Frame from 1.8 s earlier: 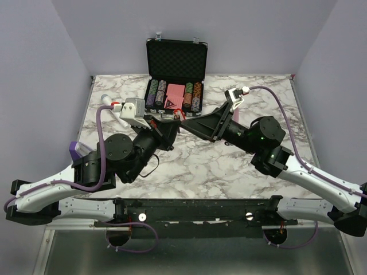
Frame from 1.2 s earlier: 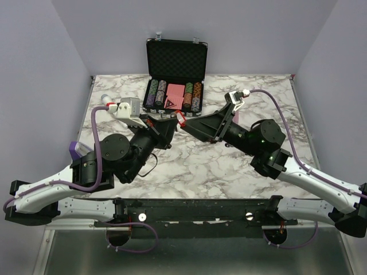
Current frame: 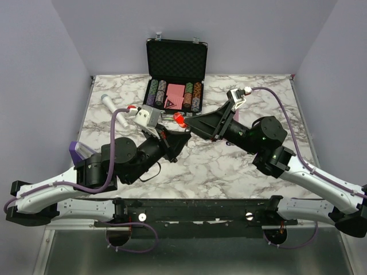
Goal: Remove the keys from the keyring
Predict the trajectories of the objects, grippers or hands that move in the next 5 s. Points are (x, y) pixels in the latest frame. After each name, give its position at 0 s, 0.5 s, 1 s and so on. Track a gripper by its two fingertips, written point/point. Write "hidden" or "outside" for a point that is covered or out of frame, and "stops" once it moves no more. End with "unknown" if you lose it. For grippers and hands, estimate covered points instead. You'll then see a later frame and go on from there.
keyring with keys and red tag: (182, 123) (183, 128) (182, 132) (183, 135) (182, 134) (182, 133) (183, 133) (184, 134) (189, 137) (191, 143) (193, 147)
robot's left gripper: (189, 133)/(189, 133) (186, 137)/(186, 137) (186, 138)/(186, 138) (183, 135)/(183, 135) (184, 135)/(184, 135) (183, 134)/(183, 134) (184, 134)/(184, 134) (186, 135)/(186, 135) (192, 140)/(192, 140) (197, 149)/(201, 154) (184, 156)/(191, 169)
robot's right gripper: (185, 119)/(183, 122) (185, 121)/(183, 123) (183, 128)/(182, 129) (185, 131)/(183, 131) (182, 130)/(181, 130) (181, 129)/(181, 129) (181, 128)/(181, 128) (182, 129)/(182, 129) (188, 133)/(188, 133) (191, 139)/(191, 139) (193, 142)/(193, 142)

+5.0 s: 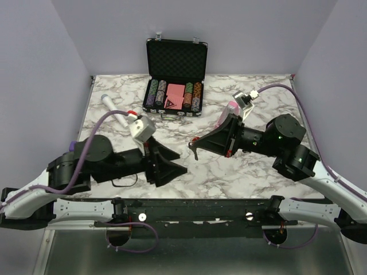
keyring with keys and red tag: (193, 147) (192, 157) (192, 161) (193, 163) (194, 170) (195, 183) (194, 176) (189, 165) (186, 172) (193, 174) (196, 175)
robot's left gripper: (180, 156)/(187, 168) (171, 153)/(175, 161) (185, 151)/(187, 154) (192, 155)/(192, 155) (192, 164)/(192, 164) (194, 181)/(194, 181) (192, 171)/(192, 171) (187, 152)/(187, 152) (163, 157)/(173, 159) (161, 166)/(171, 172) (179, 164)/(182, 173)
robot's right gripper: (194, 142)/(194, 142) (191, 153)/(191, 153) (191, 157)/(191, 157) (191, 158)/(191, 158) (191, 166)/(191, 166) (193, 181)/(193, 181) (192, 174)/(192, 174) (187, 156)/(187, 156) (182, 165)/(182, 165) (196, 174)/(196, 174) (194, 173)/(194, 173)

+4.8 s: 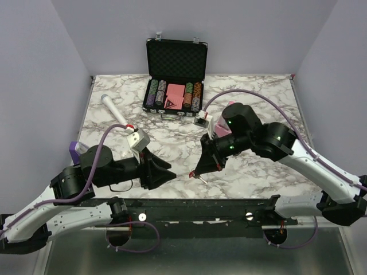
keyring with keys and red tag: (196, 175) (196, 175) (197, 175) (198, 175) (197, 175) (196, 174) (195, 174) (194, 175) (190, 172) (186, 162) (183, 157)
robot's left gripper: (172, 167)/(177, 175) (189, 165)/(190, 169) (194, 171)/(194, 173) (195, 168)/(196, 173) (195, 166)/(196, 174) (190, 158)/(192, 166) (194, 162)/(195, 165) (195, 168)/(195, 168) (193, 165)/(193, 165) (188, 151)/(188, 151) (182, 144)/(185, 149)
robot's right gripper: (195, 172)/(195, 172) (194, 172)/(194, 172) (195, 172)/(195, 172) (195, 172)/(195, 172) (196, 171)/(196, 171) (196, 171)/(196, 171) (195, 170)/(195, 170) (196, 170)/(196, 170) (193, 166)/(193, 166) (187, 155)/(187, 155) (185, 151)/(185, 151)

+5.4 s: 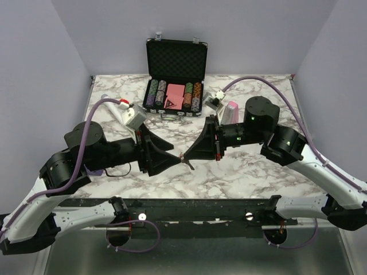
keyring with keys and red tag: (185, 160) (189, 168) (191, 173) (191, 174) (191, 176) (193, 175) (193, 169) (192, 160) (191, 146) (190, 143) (188, 143)
robot's left gripper: (175, 147)/(181, 159) (182, 160)/(185, 168) (185, 162)/(186, 168) (189, 166)/(189, 168) (190, 170)/(190, 170) (191, 170)/(191, 170) (193, 161)/(193, 161) (194, 151)/(194, 151) (194, 136)/(194, 136) (193, 131)/(193, 131) (177, 133)/(187, 142)
robot's right gripper: (184, 156)/(184, 156) (190, 168)/(190, 168) (190, 170)/(190, 170) (190, 170)/(190, 170) (191, 172)/(191, 172) (192, 171)/(192, 171) (192, 162)/(192, 162) (192, 153)/(192, 153) (191, 139)/(191, 139) (191, 135)/(191, 135) (189, 134)/(189, 134)

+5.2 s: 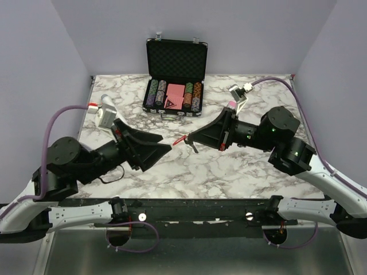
keyring with keys and red tag: (186, 142) (183, 147) (181, 149) (181, 149) (181, 150) (181, 150) (180, 147) (178, 143) (174, 139) (170, 137) (171, 135)
robot's left gripper: (163, 136)/(171, 145) (175, 157)/(179, 162) (182, 156)/(185, 159) (179, 152)/(184, 157) (179, 149)/(182, 153) (179, 146)/(180, 147) (179, 145)/(179, 145) (177, 142)/(177, 142) (172, 137)/(172, 137) (167, 135)/(167, 135) (169, 134)/(169, 134)
robot's right gripper: (188, 135)/(188, 135) (182, 140)/(182, 140) (181, 142)/(181, 142) (180, 142)/(180, 142) (179, 143)/(179, 143) (178, 144)/(178, 144) (178, 143)/(179, 143) (178, 143)/(180, 144) (179, 139)/(179, 138) (177, 137)/(178, 137) (173, 139)/(173, 139)

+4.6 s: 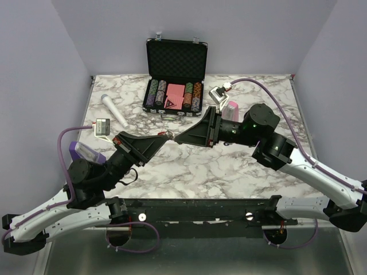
keyring with keys and red tag: (170, 136) (171, 135) (171, 136) (179, 143) (193, 168) (185, 172) (179, 169) stops
robot's left gripper: (167, 135)/(167, 135) (169, 134)/(169, 134) (171, 136)/(172, 137) (144, 150)/(150, 155) (157, 157)/(166, 161) (169, 161)/(173, 164) (176, 164)/(178, 168) (176, 160)/(180, 167) (177, 160)/(179, 165) (180, 166)/(181, 166) (180, 164)/(181, 167)
robot's right gripper: (175, 138)/(176, 138) (173, 139)/(173, 139) (174, 140)/(174, 140) (181, 146)/(181, 146) (195, 170)/(195, 170) (186, 173)/(186, 173) stops

